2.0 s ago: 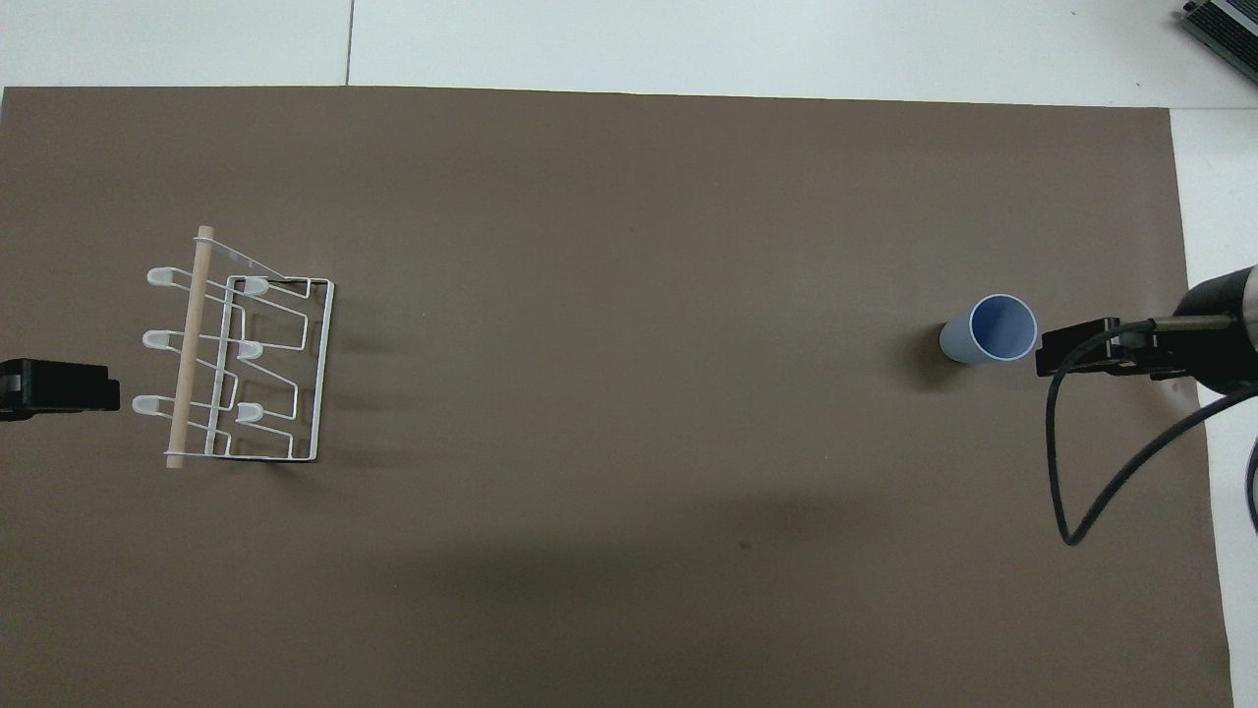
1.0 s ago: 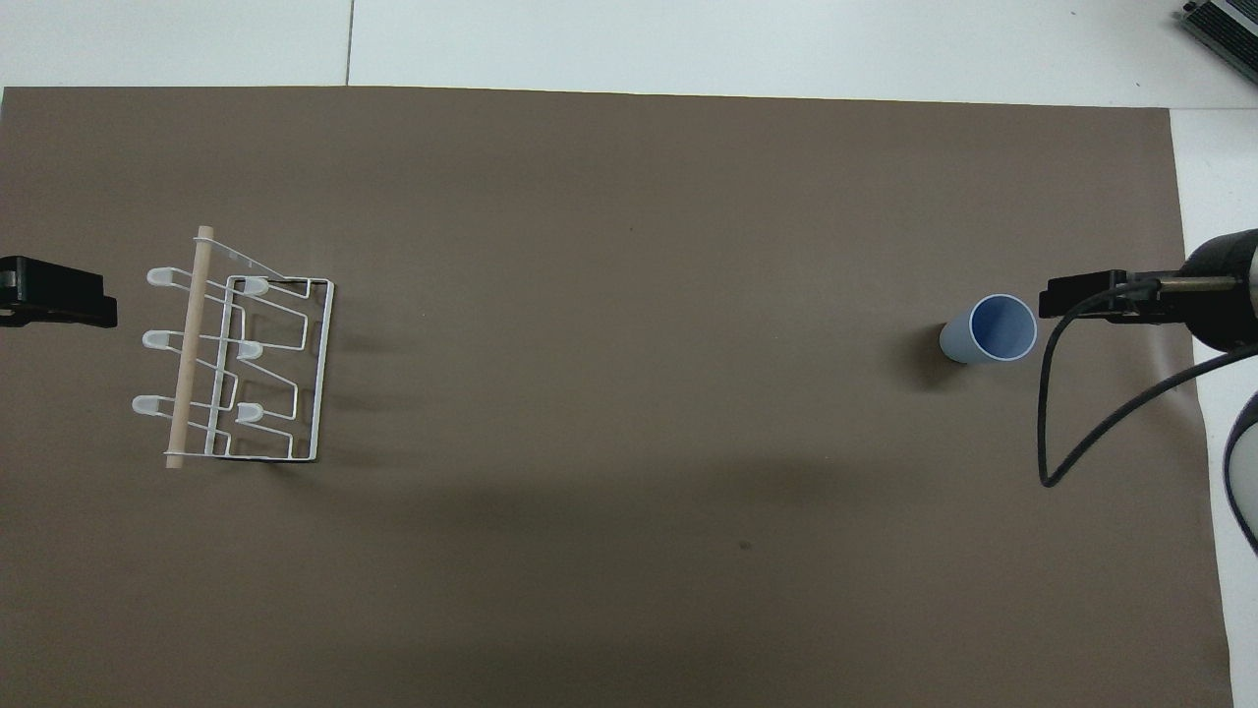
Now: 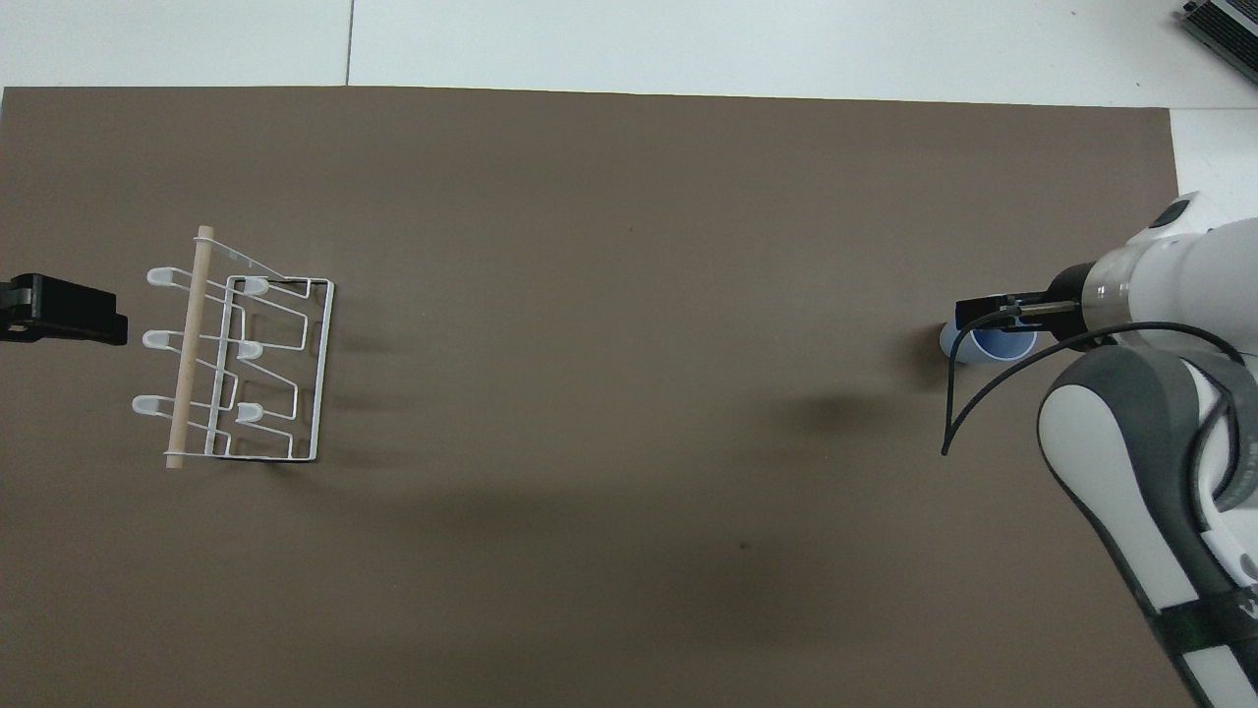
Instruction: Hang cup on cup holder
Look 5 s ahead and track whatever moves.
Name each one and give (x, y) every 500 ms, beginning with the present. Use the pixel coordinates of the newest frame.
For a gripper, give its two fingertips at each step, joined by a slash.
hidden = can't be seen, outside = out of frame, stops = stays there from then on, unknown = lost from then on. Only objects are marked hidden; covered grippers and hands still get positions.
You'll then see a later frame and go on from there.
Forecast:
blue cup: (989, 330) (989, 330) (989, 330) (989, 330) (989, 330) (989, 333) (992, 340) (994, 342) (995, 342) (1045, 332) (1102, 335)
robot's left gripper: (113, 330)/outside (110, 337)/outside (114, 338)/outside (118, 339)/outside (128, 344)/(7, 346) (102, 364)/outside (107, 364)/outside (109, 354)/outside (108, 332)/outside stops
robot's right gripper: (1043, 315)/(961, 318) (1020, 322)/(943, 332) (1003, 336)/(930, 345) (1004, 344)/(933, 351) (989, 345)/(940, 350) (970, 348)/(956, 349) (968, 348)/(957, 349) (969, 346)/(964, 347) (972, 348)/(968, 349) (1038, 330)/(1033, 331) (1091, 347)/(1086, 348)

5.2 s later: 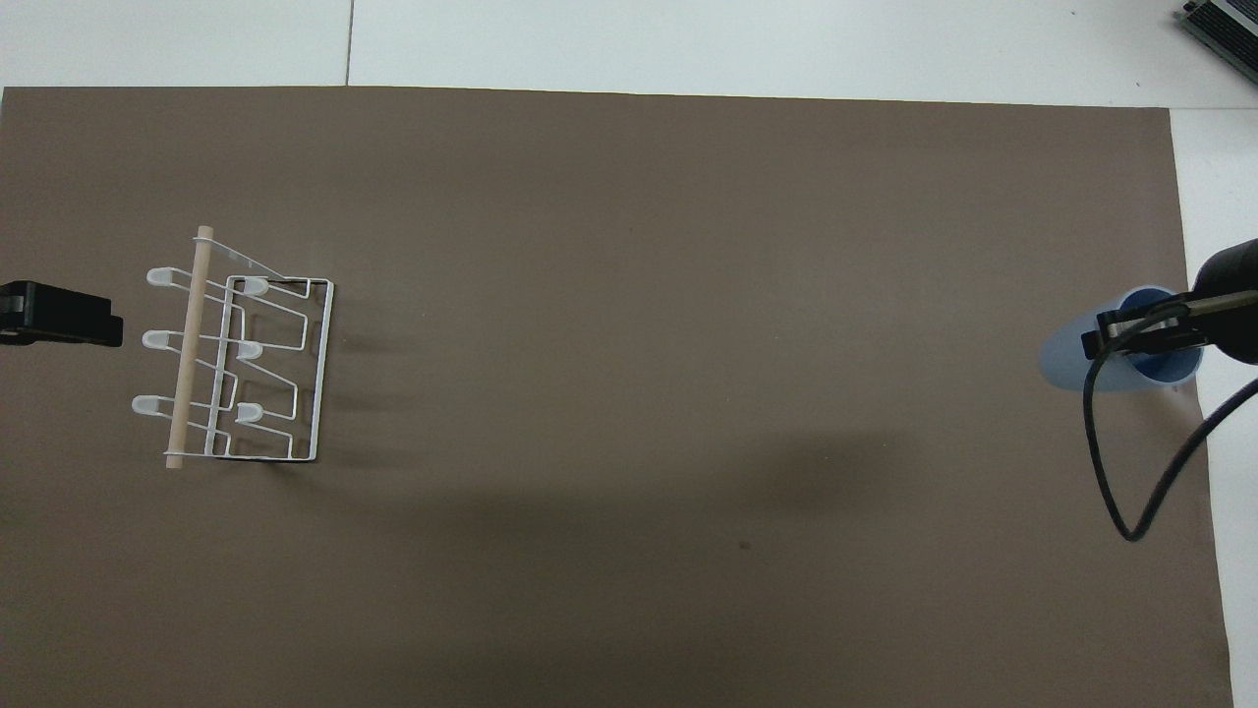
blue cup: (1122, 340) (997, 319) (847, 299) (716, 287) (592, 287) (533, 297) (494, 310) (495, 325) (523, 336) (516, 337) (513, 338)
robot's left gripper: (108, 331)/outside (110, 332)/outside (111, 332)/outside (110, 331)/outside (112, 333)/outside (172, 356)/(57, 329) (260, 412)/(169, 344) (287, 400)/(246, 295) (338, 411)/(317, 309) (394, 412)/(379, 312) (469, 404)/(456, 303)
robot's right gripper: (1072, 346)/(1066, 347) (987, 297)/(982, 296) (838, 272)/(835, 268) (731, 238)/(729, 232) (614, 240)/(613, 233) (529, 261)/(530, 254) (498, 262)/(498, 256) (511, 288)/(511, 282) (534, 295)/(533, 289) stops

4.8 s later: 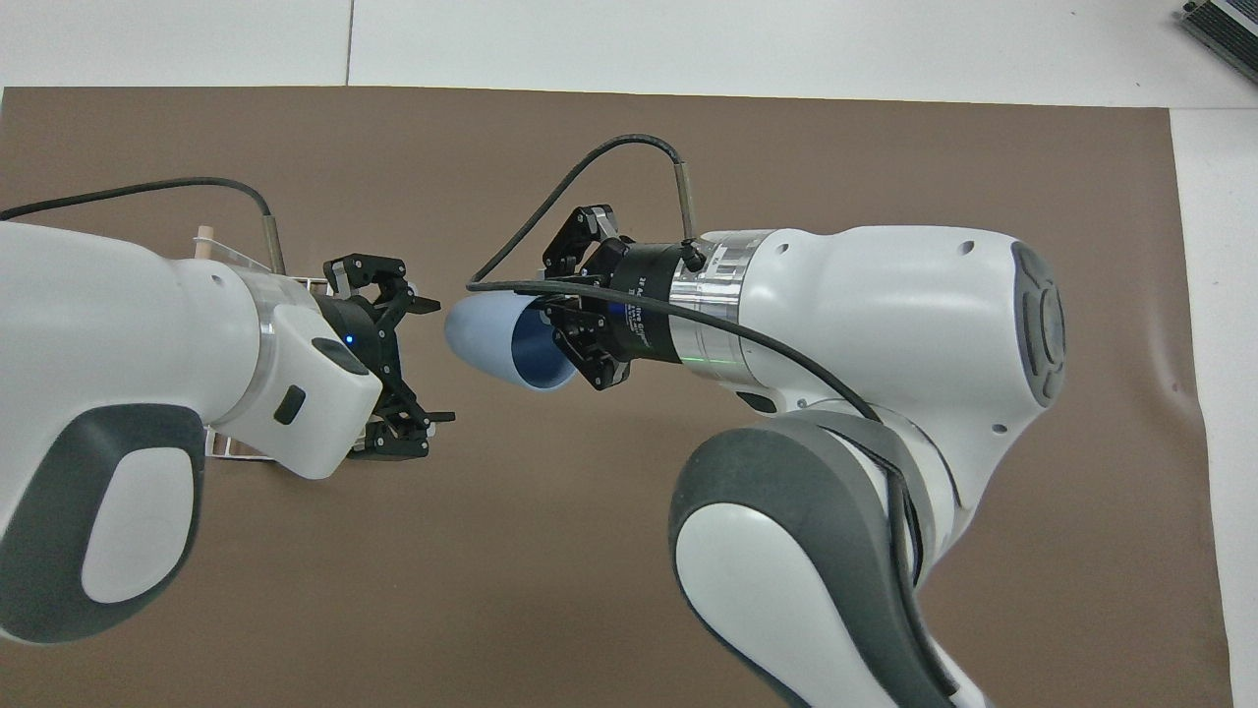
blue cup: (511, 338) (515, 338) (518, 338) (520, 337) (513, 329) (418, 301) (321, 282) (263, 272) (180, 253) (160, 258) (163, 265)
robot's left gripper: (436, 412)/(423, 311) (494, 394)/(479, 294) (521, 377)/(510, 297) (527, 379)/(516, 301) (522, 376)/(511, 299) (406, 333)/(398, 256) (275, 318)/(266, 238) (195, 300)/(183, 217) (131, 283)/(132, 201) (126, 298)/(127, 221) (126, 298)/(131, 226)
robot's right gripper: (525, 296)/(524, 290) (526, 298)/(526, 292) (532, 298)/(531, 292) (531, 303)/(528, 277) (537, 314)/(529, 248) (597, 268)/(579, 197) (694, 272)/(650, 234) (855, 293)/(794, 297) (980, 306)/(911, 313) (1079, 328)/(1006, 327) (1083, 358)/(999, 356)

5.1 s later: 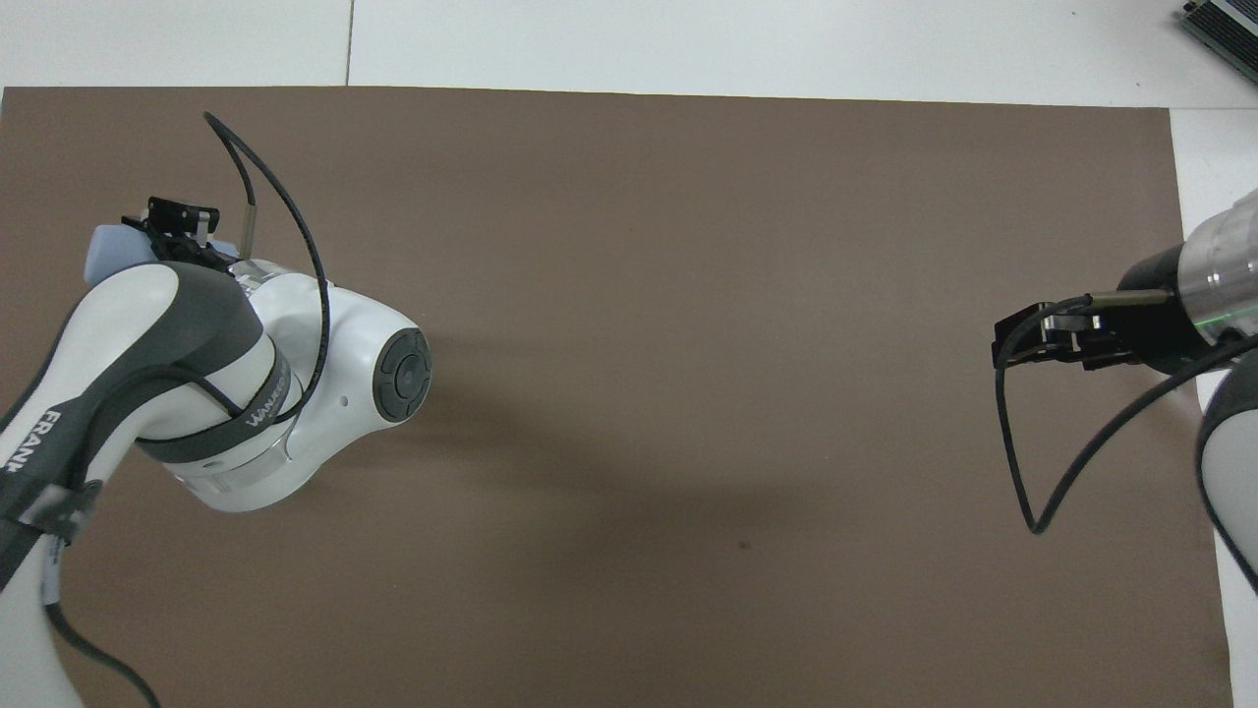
blue cup: (163, 265) (173, 269) (171, 268) (204, 273) hidden hidden (281, 297) stops
robot's left gripper: (129, 299)/(134, 227) (131, 298)/(134, 227) (132, 297)/(135, 226) (135, 306)/(139, 217) (133, 310)/(115, 220) (177, 363)/(102, 288) (187, 386)/(87, 329) (131, 346)/(15, 304) (84, 340)/outside (73, 337)/outside (70, 337)/outside
robot's right gripper: (1082, 357)/(998, 356) (1069, 348)/(986, 347) (1076, 344)/(990, 346) (1093, 343)/(994, 344) (1112, 336)/(1008, 346) (1113, 336)/(1008, 347) (1118, 336)/(1013, 346) stops

